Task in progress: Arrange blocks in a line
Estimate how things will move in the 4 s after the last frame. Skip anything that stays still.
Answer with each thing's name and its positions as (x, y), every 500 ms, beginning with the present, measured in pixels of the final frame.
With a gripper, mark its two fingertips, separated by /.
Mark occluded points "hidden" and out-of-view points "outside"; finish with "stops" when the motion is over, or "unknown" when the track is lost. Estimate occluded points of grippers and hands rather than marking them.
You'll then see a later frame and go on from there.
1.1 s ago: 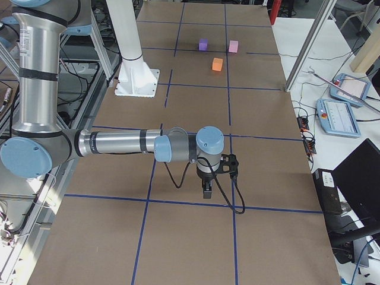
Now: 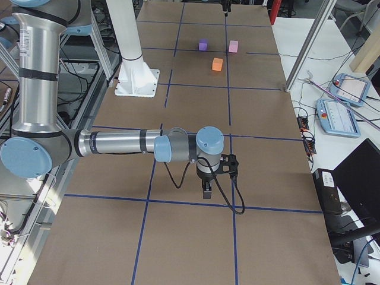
orange block: (217, 64) (217, 64) (217, 64) (217, 64) (218, 63) (218, 55) (217, 43) stops
right gripper: (226, 17)/(226, 14) (223, 34)/(223, 31) (219, 52)/(219, 48) (216, 67)/(216, 62) (215, 67)/(215, 63) (214, 58)/(215, 55) (214, 46)/(215, 43) (214, 47)/(214, 43) (225, 28)/(225, 25)

